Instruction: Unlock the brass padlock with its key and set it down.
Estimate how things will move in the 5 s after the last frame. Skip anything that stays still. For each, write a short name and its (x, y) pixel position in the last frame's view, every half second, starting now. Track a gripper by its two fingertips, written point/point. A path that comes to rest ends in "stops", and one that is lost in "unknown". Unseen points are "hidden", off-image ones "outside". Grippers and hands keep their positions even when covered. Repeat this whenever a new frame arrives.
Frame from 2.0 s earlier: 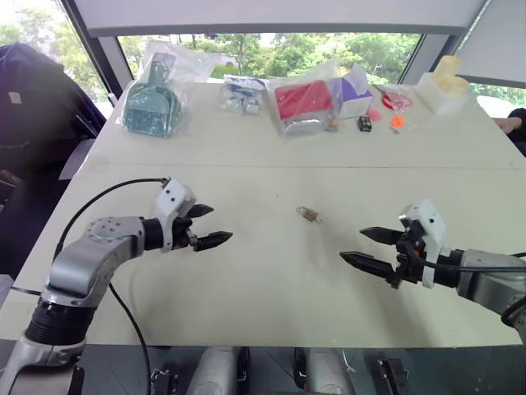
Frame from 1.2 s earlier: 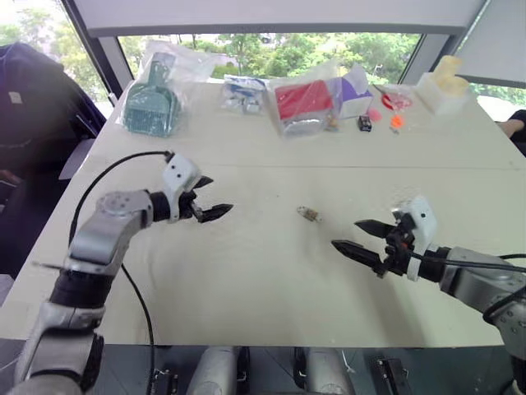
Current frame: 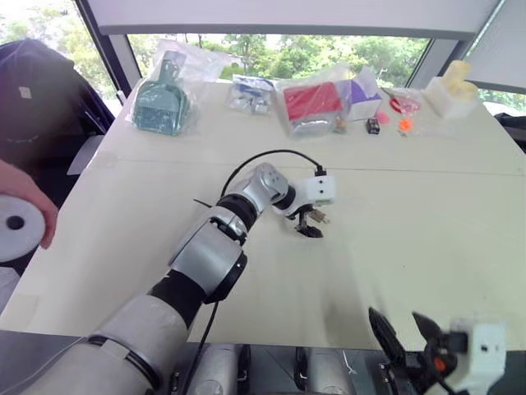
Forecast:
brass padlock: (315, 215) (317, 223) (318, 228) (316, 227) (318, 201) (320, 166) (316, 171) (313, 167) (314, 171) (316, 161) (318, 152)
small metal key: (326, 221) (329, 224) (330, 229) (328, 228) (331, 201) (336, 163) (333, 168) (331, 165) (332, 169) (334, 159) (337, 149)
left gripper: (323, 237)/(317, 211) (326, 246)/(320, 216) (330, 247)/(324, 217) (326, 241)/(324, 217) (327, 208)/(326, 196) (330, 173)/(331, 159) (327, 179)/(325, 160) (325, 174)/(326, 157) (325, 179)/(325, 162) (327, 170)/(328, 152) (328, 160)/(330, 141)
right gripper: (369, 307)/(412, 312) (369, 284)/(415, 288) (358, 240)/(400, 236) (343, 225)/(381, 217) (346, 206)/(378, 200) (341, 172)/(357, 169) (325, 160)/(328, 159) (326, 164)/(329, 161) (327, 169)/(330, 166) (324, 175)/(327, 173) (320, 181)/(323, 179)

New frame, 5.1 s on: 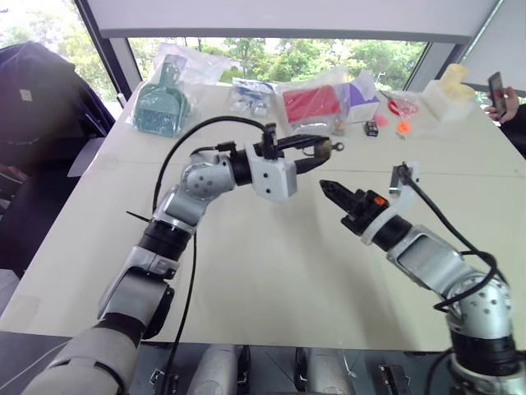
brass padlock: (319, 150) (309, 156) (308, 161) (307, 164) (305, 160) (304, 165) (311, 169) (312, 172) (319, 174) (312, 172) (306, 173)
small metal key: (337, 147) (327, 154) (326, 159) (325, 162) (322, 159) (322, 163) (329, 170) (330, 174) (335, 177) (329, 176) (323, 180)
left gripper: (329, 158)/(330, 139) (320, 164)/(320, 146) (319, 168)/(319, 151) (317, 170)/(318, 154) (313, 167)/(316, 150) (314, 171)/(317, 154) (319, 179)/(326, 158) (314, 182)/(316, 151) (303, 172)/(291, 129) (310, 178)/(302, 136) (311, 171)/(302, 129)
right gripper: (320, 182)/(322, 180) (322, 175)/(325, 173) (321, 169)/(324, 166) (320, 161)/(323, 159) (318, 157)/(321, 155) (317, 163)/(321, 159) (307, 172)/(319, 165) (309, 176)/(316, 169) (315, 178)/(322, 171) (308, 176)/(314, 170) (301, 180)/(308, 175)

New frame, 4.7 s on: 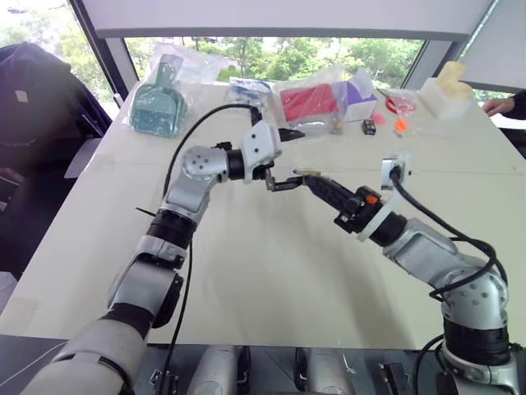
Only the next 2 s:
brass padlock: (307, 174) (306, 172) (315, 188) (317, 204) (325, 215)
small metal key: (324, 179) (322, 180) (330, 194) (331, 209) (339, 220)
left gripper: (310, 179)/(306, 135) (311, 166)/(299, 124) (273, 195)/(262, 162) (274, 218)/(262, 185) (275, 232)/(262, 200)
right gripper: (302, 179)/(309, 174) (301, 181)/(307, 175) (312, 194)/(317, 189) (309, 206)/(314, 202) (315, 216)/(321, 211)

